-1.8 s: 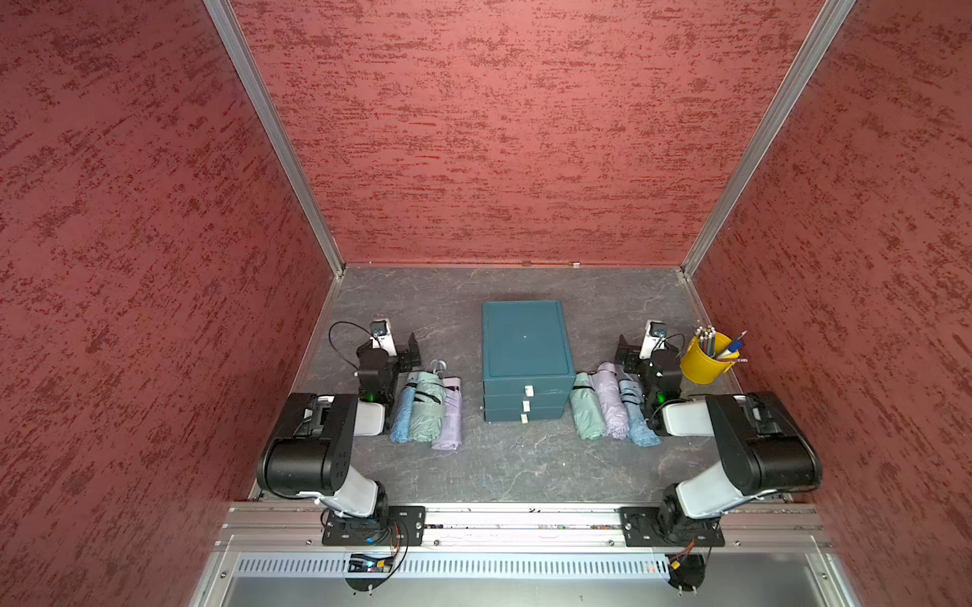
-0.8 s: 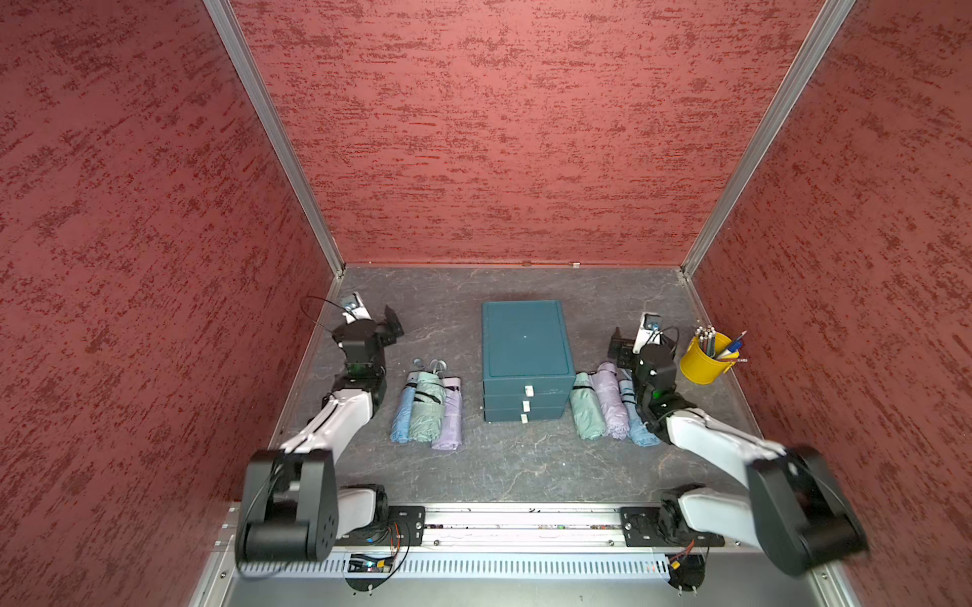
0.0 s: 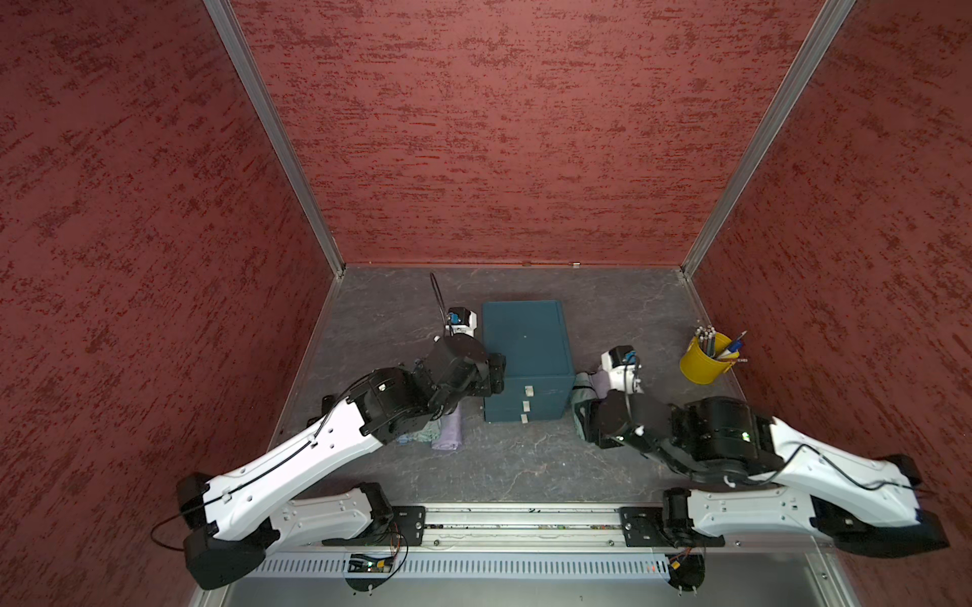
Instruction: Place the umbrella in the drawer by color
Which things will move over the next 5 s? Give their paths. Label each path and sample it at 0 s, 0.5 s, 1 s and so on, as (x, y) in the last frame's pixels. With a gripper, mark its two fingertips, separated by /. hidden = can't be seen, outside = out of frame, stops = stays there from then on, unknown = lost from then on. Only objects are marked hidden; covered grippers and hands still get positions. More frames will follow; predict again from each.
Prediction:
teal drawer with pale pull tab: (527, 357) (527, 357) (527, 357) (525, 352) (523, 347) (524, 352) (527, 373) (528, 385) (530, 397) stops
robot's left gripper: (469, 358)/(504, 359) (465, 366)/(497, 362) (472, 357)/(498, 354) (475, 343)/(498, 341) (475, 336)/(501, 334) (479, 343)/(497, 341) (478, 340)/(493, 337) (479, 337)/(494, 334) (477, 337)/(495, 334) (467, 326)/(491, 323) (444, 372)/(464, 368)
robot's right gripper: (574, 407)/(605, 402) (511, 426)/(538, 417) (518, 397)/(535, 395) (518, 387)/(531, 385) (521, 378)/(526, 378) (524, 379)/(526, 379) (528, 421)/(530, 421) (531, 445)/(533, 445) (517, 456)/(545, 445) (566, 394)/(600, 389) (591, 410)/(614, 413)

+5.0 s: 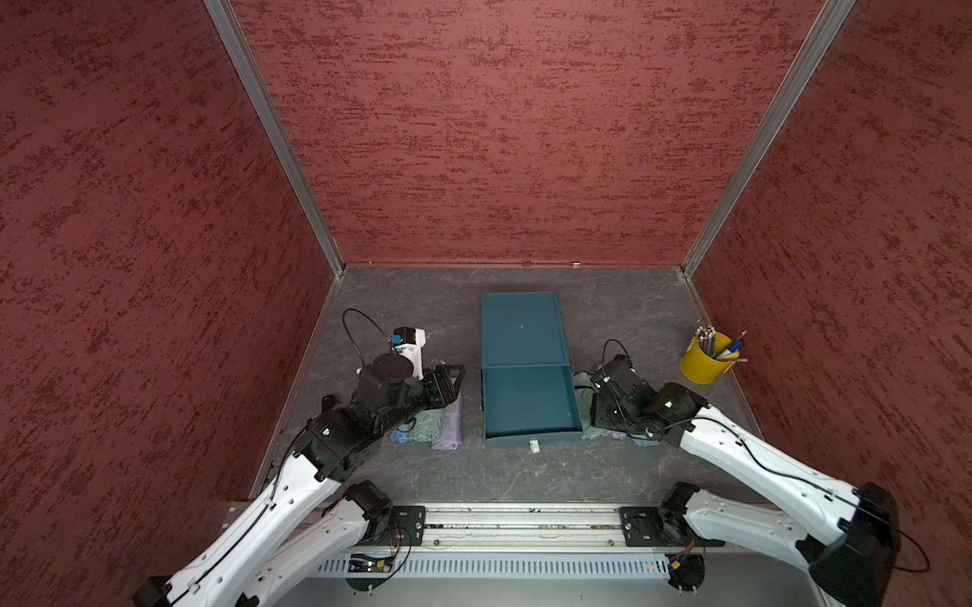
mint green folded umbrella: (586, 405) (586, 405) (586, 405) (586, 405) (618, 354) (589, 360) (530, 411) (532, 426) (525, 414) (512, 405) (508, 403)
robot's left gripper: (444, 372)/(464, 368) (467, 388)/(487, 389) (466, 386)/(488, 388) (463, 386)/(488, 387) (463, 378)/(490, 379) (472, 383)/(499, 385) (468, 382)/(490, 382) (467, 379)/(488, 379) (468, 379)/(489, 379) (472, 382)/(493, 382) (475, 383)/(495, 384)
robot's right gripper: (591, 410)/(614, 413) (577, 415)/(597, 417) (577, 420)/(601, 423) (588, 419)/(593, 419) (621, 377)/(626, 379) (598, 387)/(603, 386) (548, 434)/(553, 431) (547, 443)/(552, 441) (538, 429)/(545, 429) (521, 414)/(527, 415) (510, 405)/(519, 408)

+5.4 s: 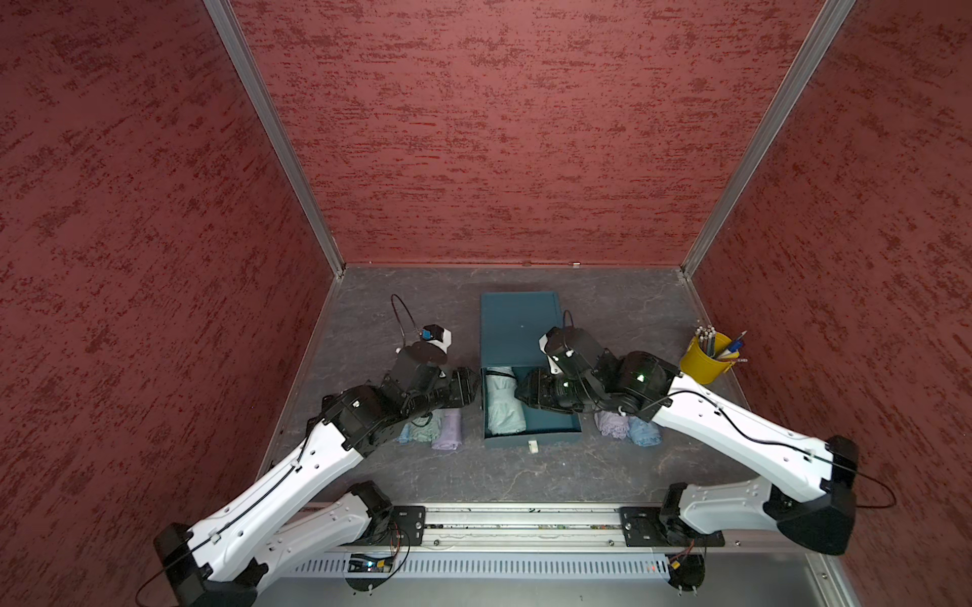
robot's left gripper: (457, 379)/(480, 377) (401, 386)/(423, 374) (413, 412)/(434, 401) (411, 412)/(429, 402) (417, 409)/(428, 403) (422, 405)/(422, 405) (411, 397)/(430, 387) (422, 403)/(440, 394) (429, 400)/(432, 398) (426, 397)/(431, 395) (425, 410)/(446, 404)
robot's right gripper: (515, 394)/(534, 397) (545, 385)/(579, 382) (559, 378)/(590, 377) (548, 388)/(573, 385) (540, 392)/(563, 390) (538, 392)/(562, 390) (534, 395)/(558, 392) (530, 397)/(554, 394) (527, 399)/(551, 395) stops

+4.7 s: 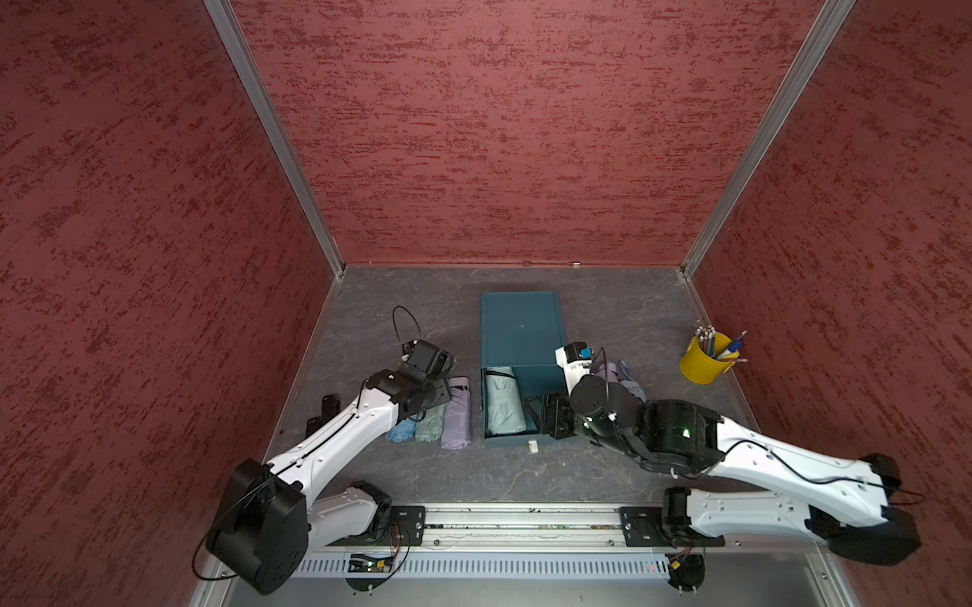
mint green folded umbrella: (433, 407) (433, 405) (433, 404) (438, 378) (455, 336) (486, 335) (493, 340) (489, 339) (491, 348) (516, 395) (519, 395)
robot's left gripper: (422, 397)/(444, 389) (428, 411)/(446, 407) (435, 407)/(436, 407) (421, 384)/(422, 383) (448, 345)/(448, 344) (479, 354)/(479, 353) (480, 355)/(480, 354) (478, 353)/(477, 352) (477, 356)/(472, 351) (468, 365)/(473, 356) (464, 373)/(475, 365)
robot's right gripper: (524, 403)/(548, 398) (523, 403)/(548, 399) (523, 404)/(548, 399) (510, 410)/(537, 401) (476, 417)/(500, 400) (483, 387)/(508, 374) (490, 374)/(509, 366) (488, 372)/(503, 367) (492, 371)/(497, 369) (512, 373)/(512, 373) (525, 424)/(553, 418)

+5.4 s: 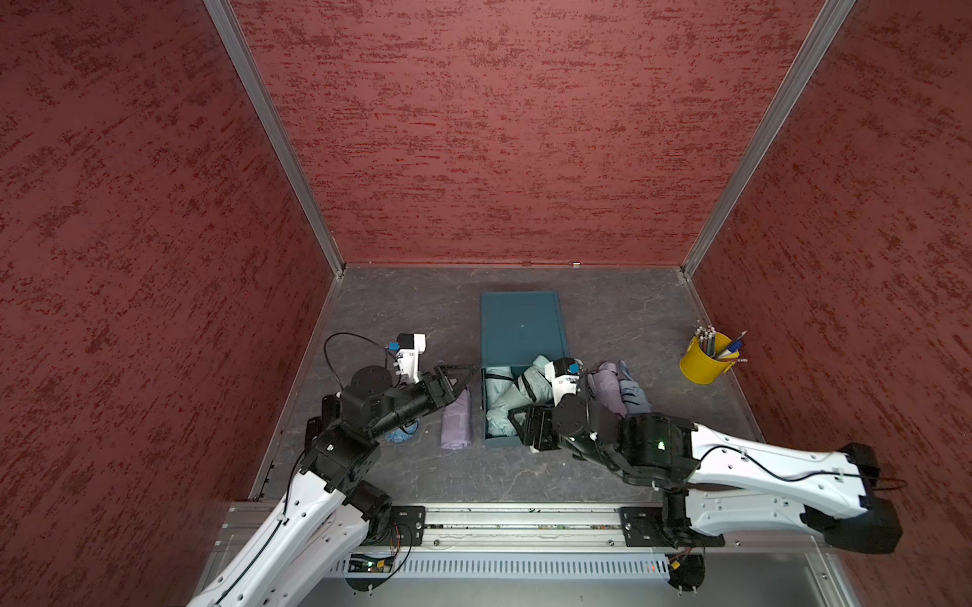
mint green folded umbrella: (521, 396) (519, 392) (519, 383) (525, 409) (530, 418) (529, 400) (535, 398) (544, 398) stops
robot's left gripper: (464, 375)/(476, 369) (465, 379)/(477, 374) (463, 378)/(476, 373) (461, 376)/(476, 373) (461, 378)/(475, 375) (457, 382)/(473, 379) (457, 382)/(474, 379) (467, 355)/(493, 349) (467, 348)/(490, 343) stops
robot's right gripper: (509, 415)/(534, 414) (517, 404)/(526, 406) (520, 401)/(521, 401) (539, 413)/(541, 413) (538, 423)/(539, 424) (535, 396)/(540, 398) (536, 411)/(549, 409) (517, 440)/(527, 436) (532, 422)/(542, 420) (536, 430)/(551, 423) (514, 458)/(539, 443)

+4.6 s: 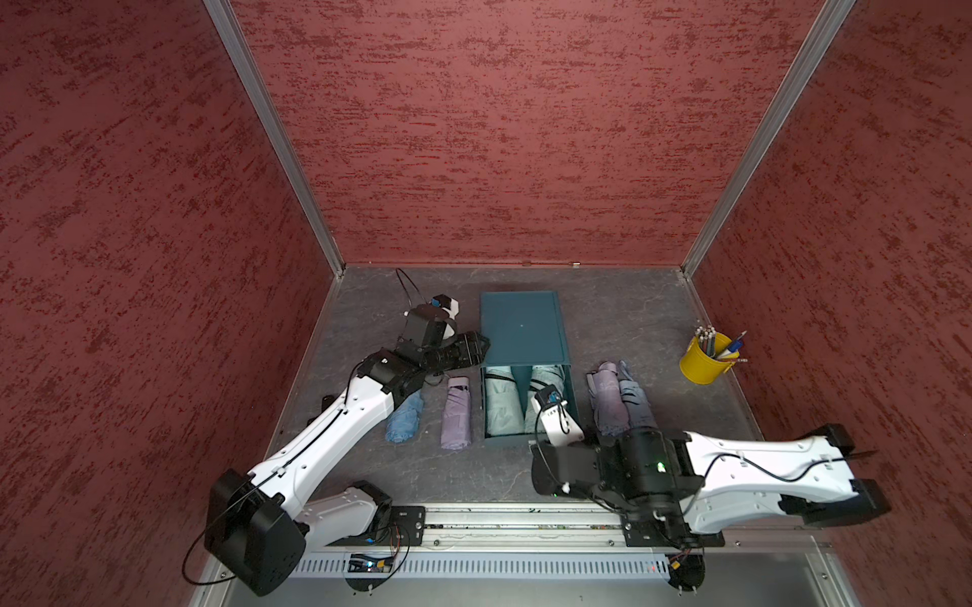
teal drawer with pale pull tab: (532, 402) (532, 402) (530, 388) (528, 372) (525, 350) stops
mint green folded umbrella: (503, 401) (503, 401) (502, 385) (501, 367) hidden hidden hidden hidden hidden hidden hidden
mint green folded umbrella: (545, 398) (545, 398) (546, 383) (547, 367) hidden hidden hidden hidden hidden hidden hidden
robot's right gripper: (532, 448)/(552, 436) (513, 454)/(537, 441) (512, 446)/(525, 441) (506, 411)/(523, 407) (496, 381)/(518, 377) (495, 380)/(521, 376) (528, 421)/(547, 423) (517, 406)/(532, 411) (524, 399)/(532, 403) (524, 396)/(530, 399) (523, 398)/(523, 398)

